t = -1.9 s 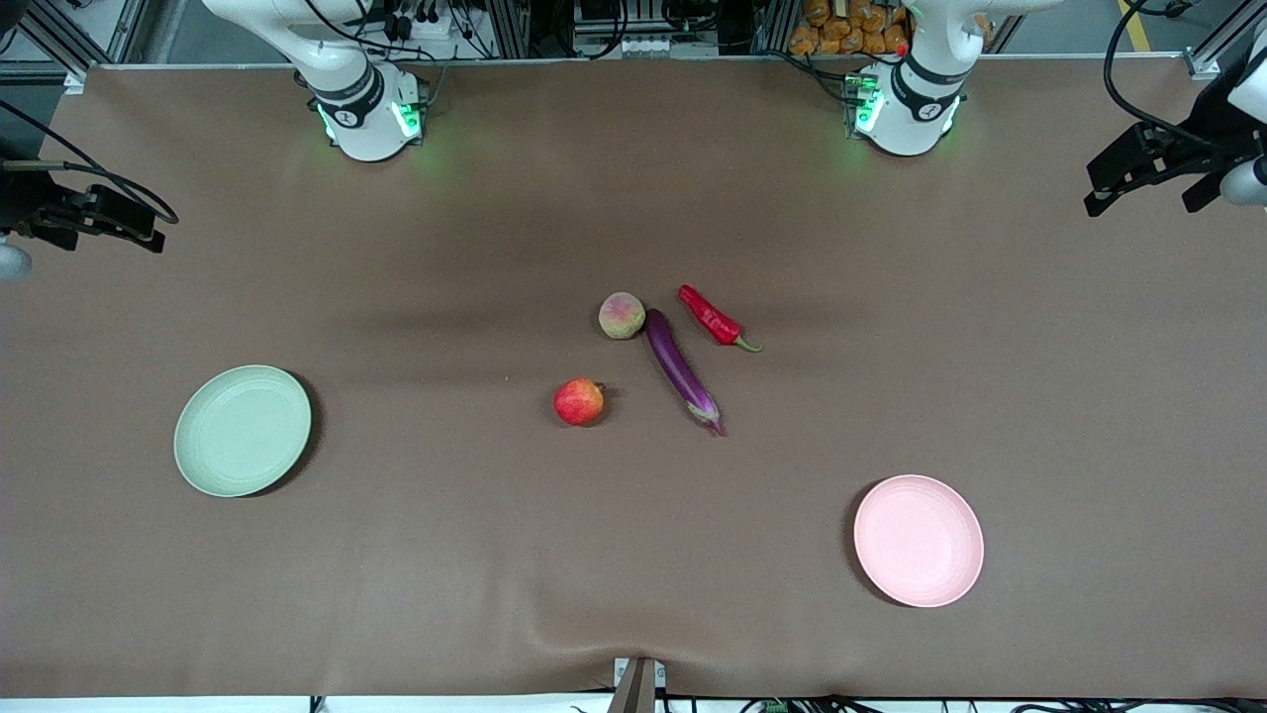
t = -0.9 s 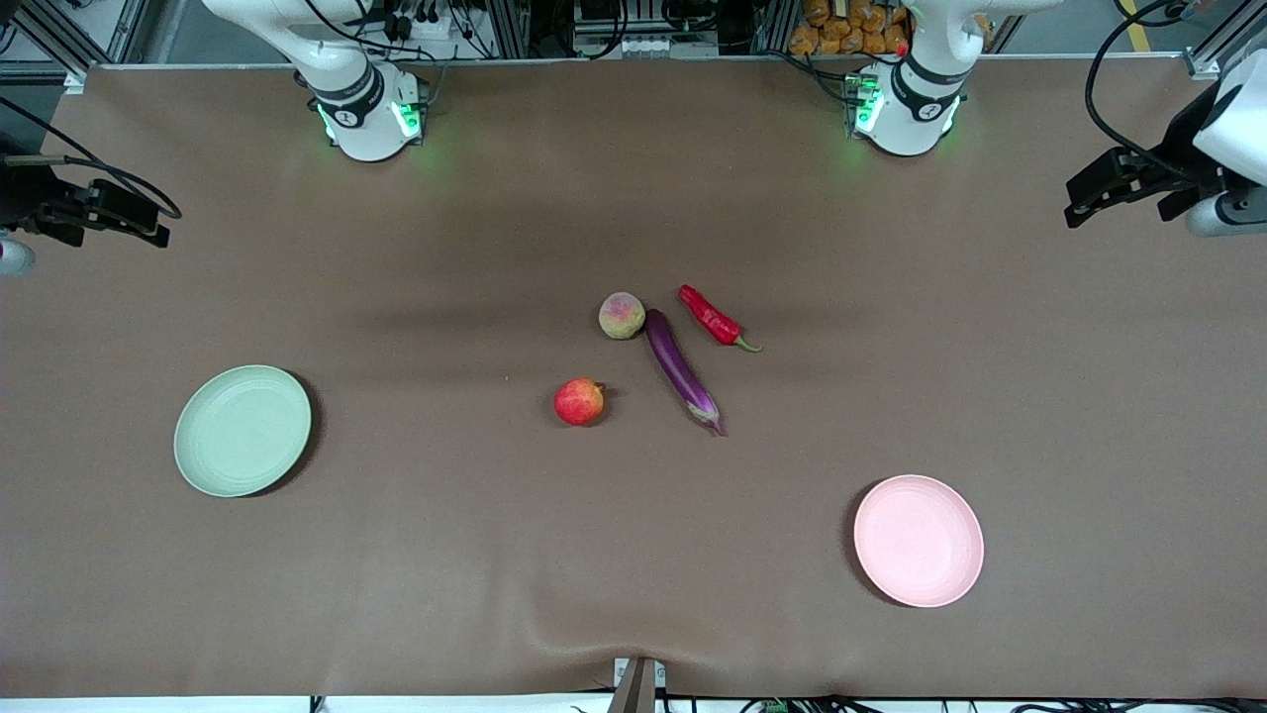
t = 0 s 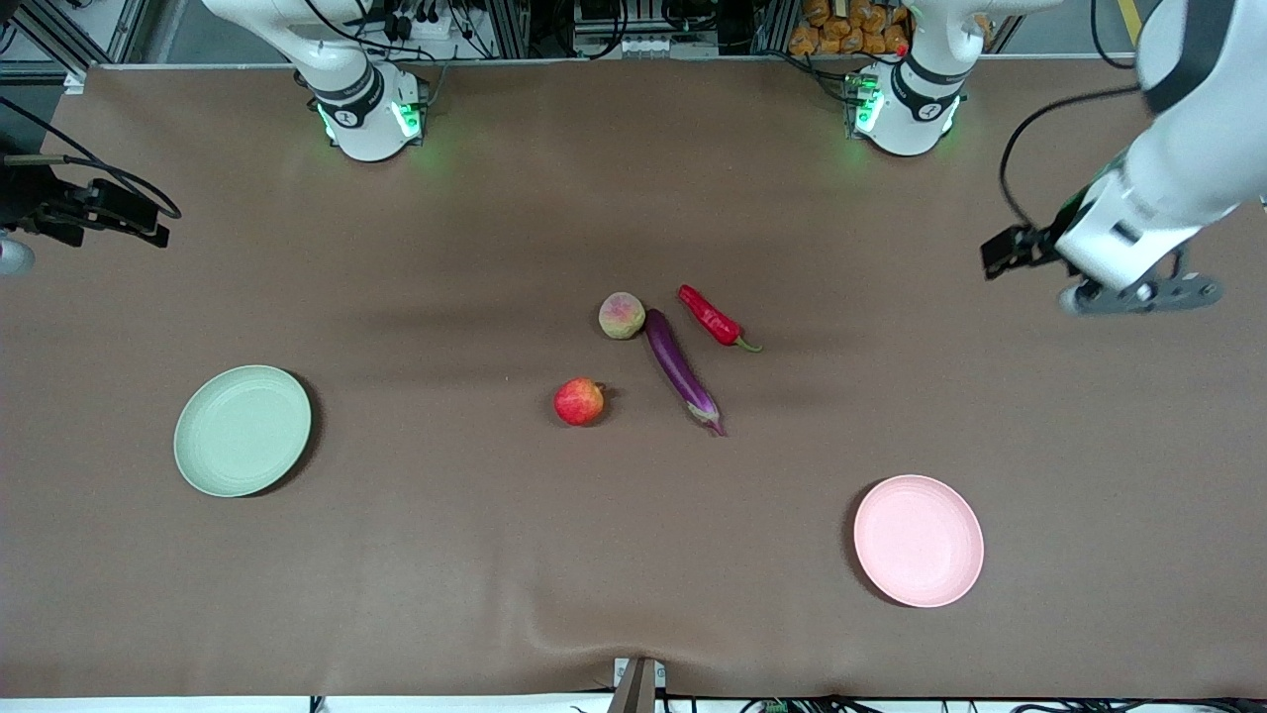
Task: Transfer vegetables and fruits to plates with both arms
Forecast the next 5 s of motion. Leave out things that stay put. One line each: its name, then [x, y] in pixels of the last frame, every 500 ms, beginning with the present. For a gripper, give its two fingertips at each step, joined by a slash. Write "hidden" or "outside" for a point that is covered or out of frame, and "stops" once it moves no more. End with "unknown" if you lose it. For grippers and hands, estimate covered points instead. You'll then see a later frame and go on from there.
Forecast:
red chili pepper: [715, 319] [715, 319] [715, 319] [715, 319] [776, 361] [837, 403] [899, 446] [951, 510] [958, 530] [948, 537] [935, 542]
robot's left gripper: [990, 273]/[1065, 269] [817, 320]/[872, 301] [714, 321]/[753, 290] [694, 326]/[727, 295] [696, 323]/[717, 303] [748, 365]/[761, 353] [886, 454]/[900, 441] [948, 522]/[959, 508] [947, 542]/[957, 527] [932, 556]/[959, 518] [823, 503]/[856, 458]
robot's right gripper: [86, 239]/[165, 240] [86, 239]/[164, 240] [86, 239]/[164, 240] [93, 241]/[171, 240] [199, 300]/[273, 300] [335, 334]/[398, 333] [501, 302]/[560, 314] [543, 323]/[596, 339] [596, 298]/[644, 317] [598, 300]/[644, 321] [599, 306]/[635, 323]

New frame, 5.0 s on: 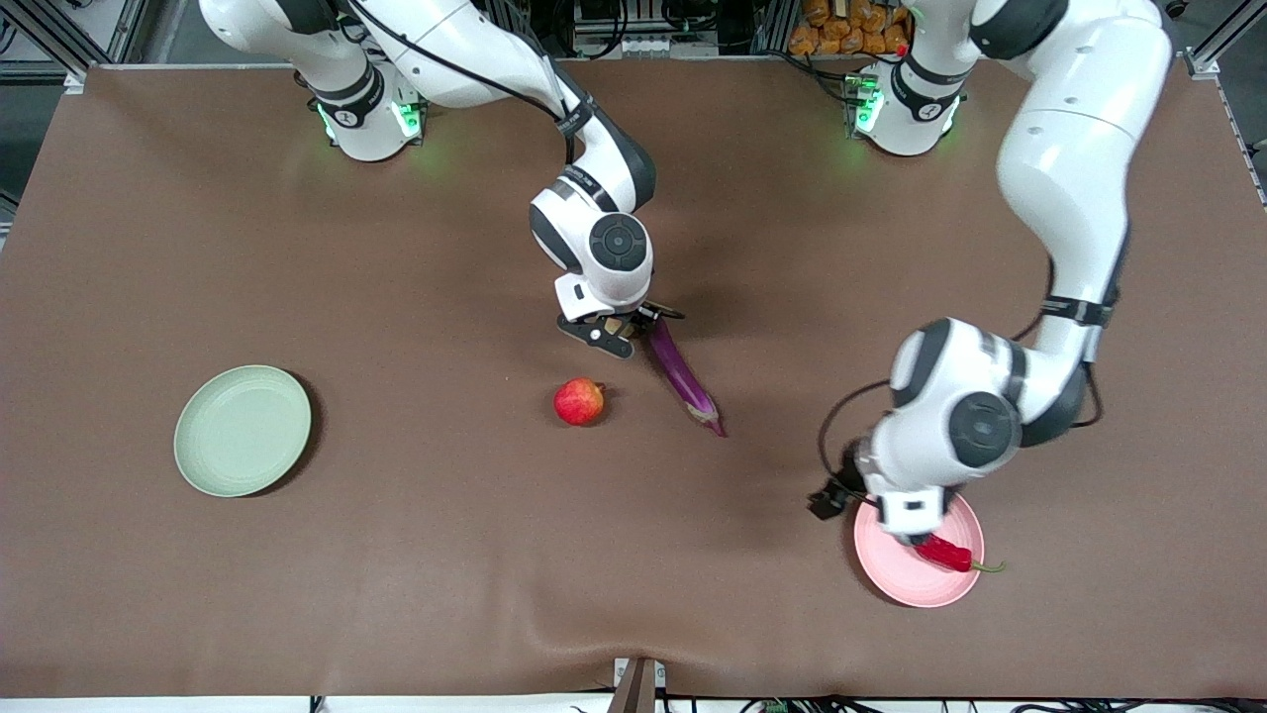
purple eggplant: [681, 368] [678, 368] [679, 372] [681, 377] [808, 433] [930, 486] [940, 492] [950, 497] [944, 506] [938, 519] [940, 520]
pink-green peach: [622, 315] [569, 341] [492, 361] [403, 378] [313, 390] [240, 400] hidden hidden [224, 418] stops
robot's left gripper: [816, 500]/[848, 455] [707, 440]/[738, 396] [657, 394]/[692, 359] [672, 389]/[686, 375] [779, 462]/[792, 447] [936, 507]/[949, 493] [958, 508]/[967, 493] [950, 520]/[956, 503] [946, 531]/[951, 515] [942, 547]/[956, 509] [948, 541]/[969, 497]
robot's right gripper: [599, 307]/[635, 323] [574, 324]/[610, 343] [485, 352]/[526, 369] [396, 378]/[441, 385] [309, 391]/[356, 387] [198, 416]/[239, 393] [185, 446]/[224, 414] [268, 446]/[310, 412] [412, 420]/[463, 400] [539, 411]/[592, 394] [553, 419]/[603, 400]

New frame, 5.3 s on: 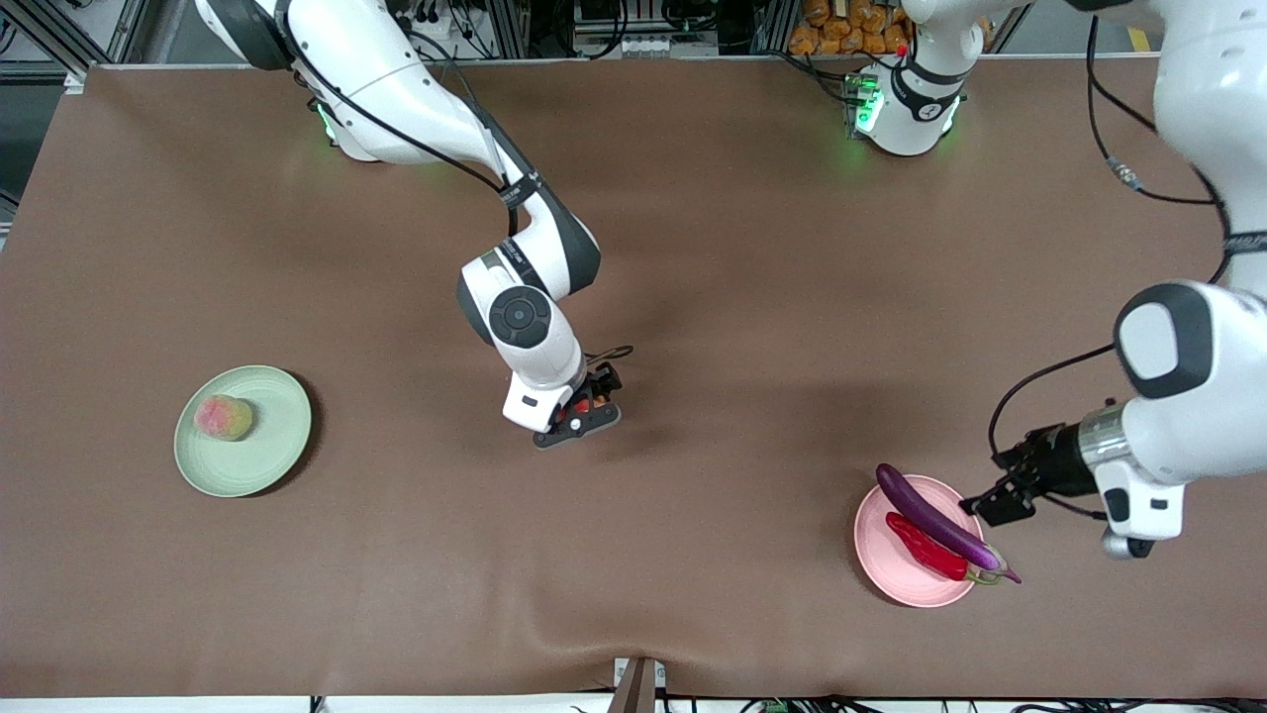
red pomegranate: [578, 402] [574, 409] [486, 425] [381, 433] [338, 437] [296, 440] [275, 445] [268, 451] [261, 456] stops
robot's left gripper: [963, 510]/[992, 466] [1012, 420]/[1061, 383] [1050, 300]/[1119, 274] [1087, 243]/[1169, 230] [1079, 213]/[1158, 200] [1080, 206]/[1160, 193] [1076, 210]/[1155, 197] [1061, 205]/[1140, 194] [1059, 196]/[1138, 185] [1059, 196]/[1138, 185] [1071, 198]/[1153, 188]
robot's right gripper: [554, 417]/[603, 397] [561, 412]/[603, 397] [465, 434]/[512, 425] [285, 459]/[330, 438] [233, 471]/[268, 441] [247, 463]/[287, 429] [275, 412]/[326, 396] [203, 325]/[265, 319] [123, 274]/[195, 273] [94, 250]/[170, 250] [72, 237]/[151, 239]

